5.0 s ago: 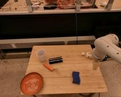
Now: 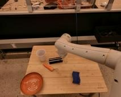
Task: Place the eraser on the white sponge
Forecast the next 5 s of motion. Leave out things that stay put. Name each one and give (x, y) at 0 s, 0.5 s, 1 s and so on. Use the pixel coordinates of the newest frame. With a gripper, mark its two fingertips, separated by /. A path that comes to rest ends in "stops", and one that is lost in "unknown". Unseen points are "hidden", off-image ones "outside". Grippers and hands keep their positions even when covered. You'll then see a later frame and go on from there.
robot's right gripper: (65, 63)/(57, 54) (63, 62)/(54, 54) (62, 62)/(53, 55) (62, 62)/(52, 56) (61, 63)/(52, 56) (61, 63)/(52, 56) (61, 63)/(52, 56) stops

